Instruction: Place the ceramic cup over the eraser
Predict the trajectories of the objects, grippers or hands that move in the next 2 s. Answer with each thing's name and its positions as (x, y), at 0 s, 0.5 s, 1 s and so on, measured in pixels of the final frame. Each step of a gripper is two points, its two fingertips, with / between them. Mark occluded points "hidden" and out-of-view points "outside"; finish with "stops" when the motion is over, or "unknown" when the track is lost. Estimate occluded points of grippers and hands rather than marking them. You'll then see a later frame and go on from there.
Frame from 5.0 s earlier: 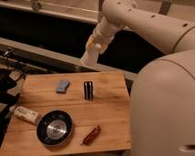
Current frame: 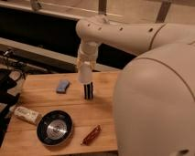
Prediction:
white ceramic cup: (86, 73) (86, 73) (86, 73) (88, 75) (89, 78)
robot's right gripper: (85, 68)/(86, 68) (84, 67)/(86, 68) (86, 68)/(87, 68) (88, 71)/(91, 71) (81, 72)/(98, 74)

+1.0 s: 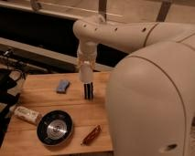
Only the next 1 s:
white ceramic cup: (86, 73) (88, 75) (89, 78)
robot's right gripper: (86, 68)/(87, 68) (88, 71)/(91, 71) (81, 72)/(98, 74)

